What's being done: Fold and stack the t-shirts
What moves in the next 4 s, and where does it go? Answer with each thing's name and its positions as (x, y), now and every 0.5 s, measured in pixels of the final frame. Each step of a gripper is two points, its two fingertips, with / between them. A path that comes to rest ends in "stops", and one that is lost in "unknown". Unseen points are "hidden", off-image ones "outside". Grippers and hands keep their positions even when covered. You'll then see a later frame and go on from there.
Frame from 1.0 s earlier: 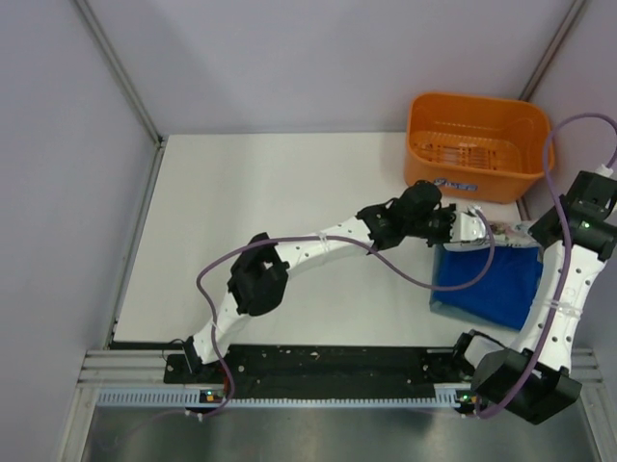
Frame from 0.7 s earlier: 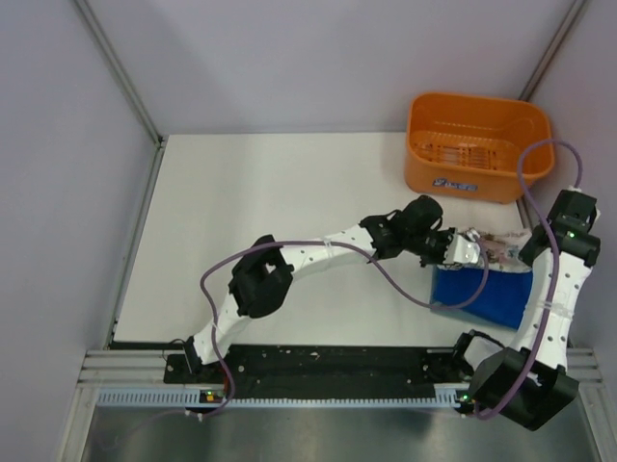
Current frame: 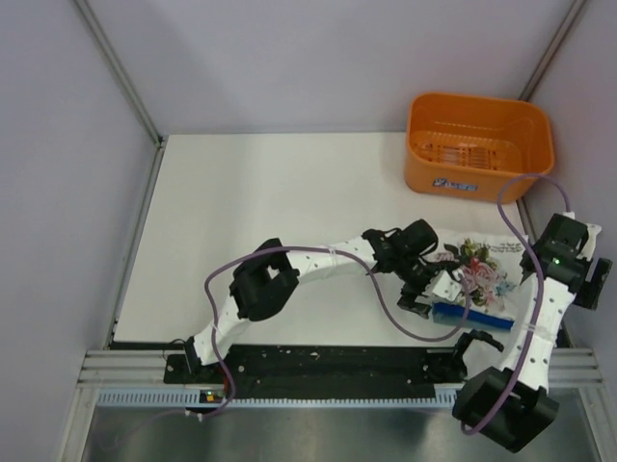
robot's left gripper: (446, 292)/(429, 318) (446, 294)/(441, 301) (448, 305)/(445, 311) (440, 281)/(433, 300) (340, 223)/(345, 257) (206, 219)/(236, 234) (195, 240)/(227, 245) stops
robot's right gripper: (561, 295)/(597, 307) (542, 228)/(555, 232) (511, 253)/(512, 254) (507, 231)/(523, 243) (423, 193)/(456, 197) (402, 218)/(433, 215) (406, 218)/(437, 215) stops

